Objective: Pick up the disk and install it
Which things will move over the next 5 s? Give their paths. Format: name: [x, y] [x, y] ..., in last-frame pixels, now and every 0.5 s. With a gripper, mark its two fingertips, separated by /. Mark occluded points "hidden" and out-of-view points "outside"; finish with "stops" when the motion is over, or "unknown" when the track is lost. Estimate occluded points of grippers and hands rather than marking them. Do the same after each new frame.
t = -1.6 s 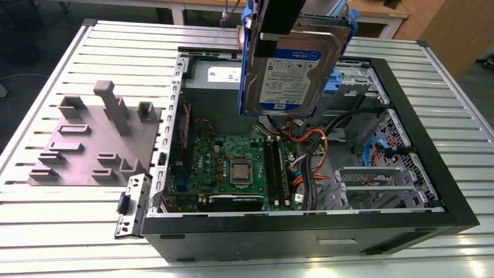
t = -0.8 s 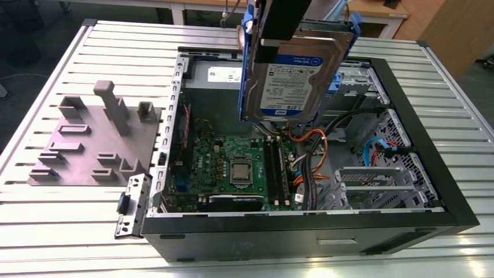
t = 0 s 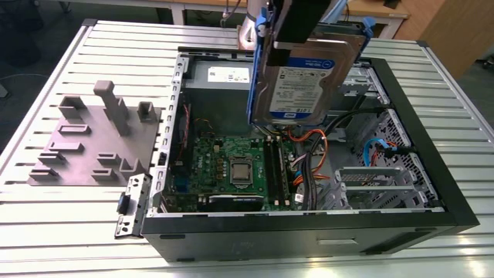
hard disk in blue caddy: [303, 76] [308, 83] [313, 90] [318, 97] [323, 104] [334, 107] [344, 110] [354, 114] [362, 118] [371, 123] [381, 125]
gripper: [276, 47]/[278, 62] [281, 49]/[284, 64] [283, 57]/[286, 74] [286, 69]/[289, 86] [294, 76]/[298, 94] [310, 79]/[315, 98] [318, 83]/[323, 102] [322, 92]/[328, 112] [332, 98]/[338, 118] [346, 100]/[353, 119] [359, 102]/[367, 121]

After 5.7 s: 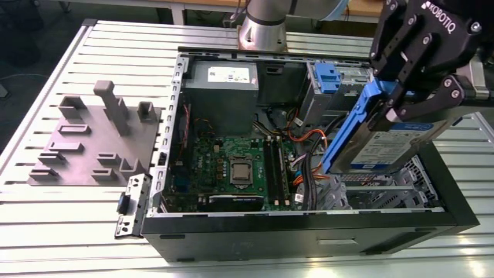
hard disk in blue caddy: [392, 129] [397, 131] [401, 133] [404, 135] [407, 137] [409, 138] [409, 139] [410, 141] [410, 142] stops
gripper: [370, 106]/[379, 125] [376, 109]/[384, 128] [378, 112]/[386, 131] [383, 113]/[392, 132] [388, 115]/[397, 133] [389, 116]/[398, 135] [390, 118]/[399, 136] [391, 119]/[400, 137] [391, 120]/[399, 138] [390, 121]/[398, 140] [388, 123]/[397, 141]

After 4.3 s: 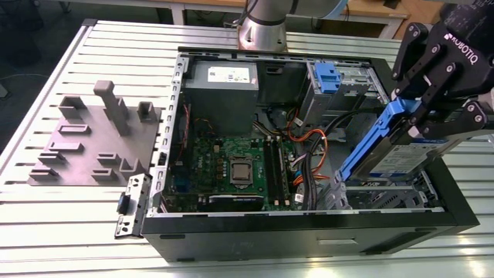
hard disk in blue caddy: [410, 143] [409, 145] [408, 146] [407, 148] [405, 149] [404, 151] [403, 152] [402, 154] [390, 164] [364, 186] [364, 186]
gripper: [390, 121]/[399, 139] [389, 122]/[397, 141] [388, 124]/[396, 142] [387, 125]/[395, 144] [385, 128]/[393, 146] [384, 131]/[392, 149] [382, 133]/[390, 151] [382, 133]/[390, 151] [382, 132]/[391, 152] [379, 134]/[388, 157] [376, 140]/[384, 159]

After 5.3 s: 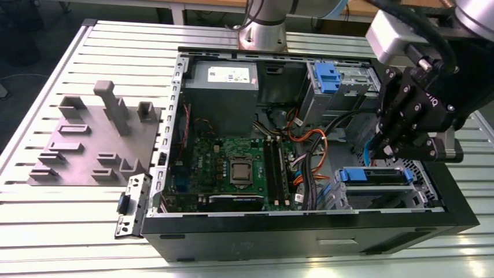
gripper: [375, 146]/[379, 157] [374, 155]/[374, 156] [372, 158]/[372, 158] [371, 158]/[372, 158] [371, 158]/[372, 158] [371, 158]/[372, 158] [369, 161]/[369, 162] [367, 169]/[367, 169] [365, 170]/[366, 171] stops

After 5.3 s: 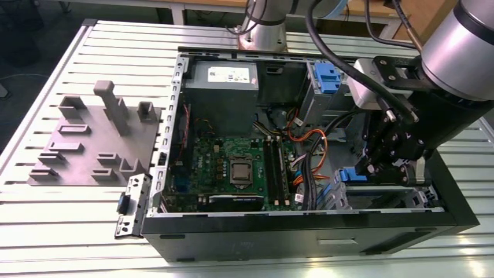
gripper: [364, 171]/[364, 171] [365, 171]/[365, 171] [365, 171]/[365, 171] [365, 170]/[365, 171] [365, 170]/[365, 170] [366, 170]/[366, 170] [369, 170]/[370, 170] [371, 170]/[371, 170] [371, 170]/[372, 170] [373, 169]/[373, 169] [377, 169]/[377, 169]

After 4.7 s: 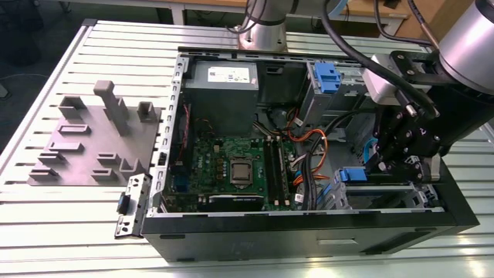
gripper: [374, 169]/[374, 169] [379, 169]/[379, 169] [380, 169]/[380, 169] [380, 169]/[381, 169] [380, 169]/[381, 169] [383, 169]/[384, 169] [390, 168]/[390, 169] [396, 168]/[396, 168] [399, 167]/[400, 168] [402, 165]/[402, 165] [407, 163]/[407, 164]

